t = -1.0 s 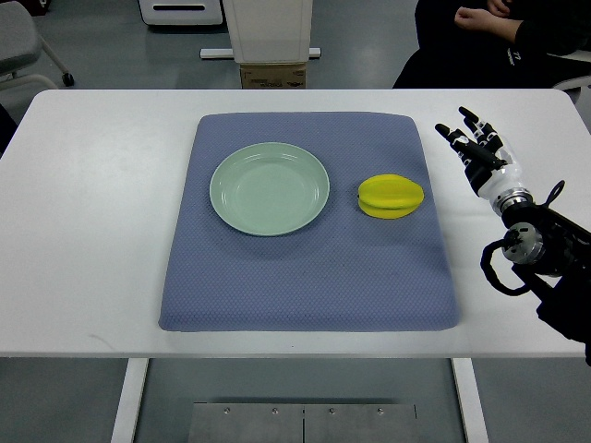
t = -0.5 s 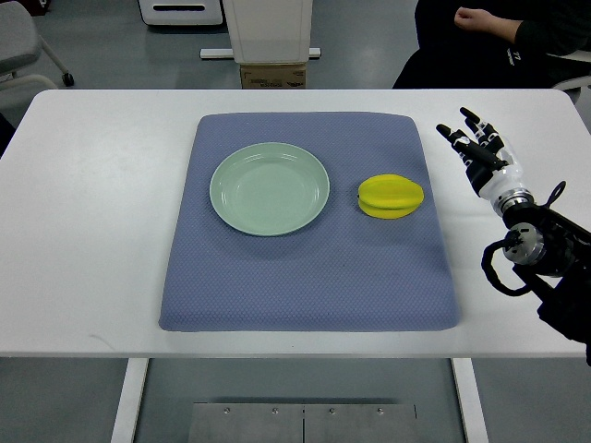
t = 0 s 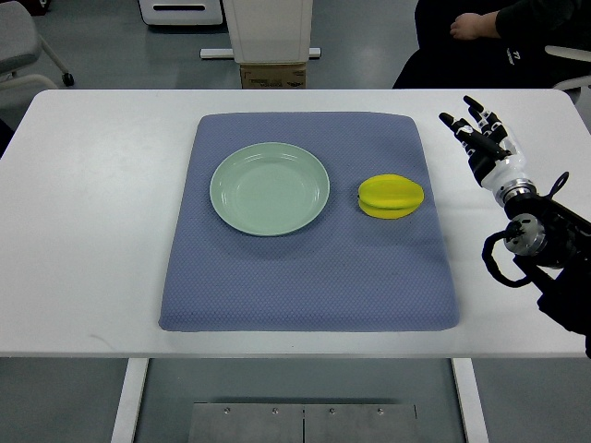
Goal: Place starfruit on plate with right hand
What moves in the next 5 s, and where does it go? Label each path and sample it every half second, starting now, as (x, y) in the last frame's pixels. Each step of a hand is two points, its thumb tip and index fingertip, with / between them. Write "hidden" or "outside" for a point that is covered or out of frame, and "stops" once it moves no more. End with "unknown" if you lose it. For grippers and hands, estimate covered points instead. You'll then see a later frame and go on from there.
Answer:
yellow starfruit: (391, 197) (391, 197) (391, 197) (391, 197) (391, 197) (391, 197) (391, 197) (391, 197) (382, 204) (380, 184) (414, 129)
right robot hand: (440, 114)/(464, 97) (444, 103)/(473, 78) (450, 92)/(479, 64) (422, 129)/(435, 87) (394, 167)/(390, 110) (379, 209)/(363, 154) (377, 214)/(361, 163) (375, 220)/(360, 174) (366, 217)/(354, 182) (364, 195)/(355, 160) (396, 141)/(386, 103)
human hand on the left: (456, 18)/(451, 27) (414, 46)/(410, 55) (416, 49)/(412, 58) stops

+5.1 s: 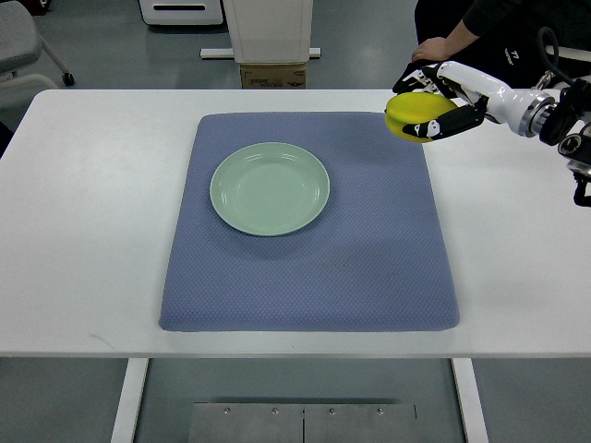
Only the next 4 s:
yellow starfruit: (421, 117) (365, 113) (296, 133) (283, 151) (288, 159) (274, 168) (264, 174) stops
right robot hand: (404, 129)/(393, 90) (348, 123)/(340, 85) (279, 144)/(269, 107) (267, 162)/(258, 126) (281, 163)/(278, 124) (297, 154)/(300, 110) (331, 140)/(343, 93) (413, 116)/(438, 85) (463, 110)/(490, 94)

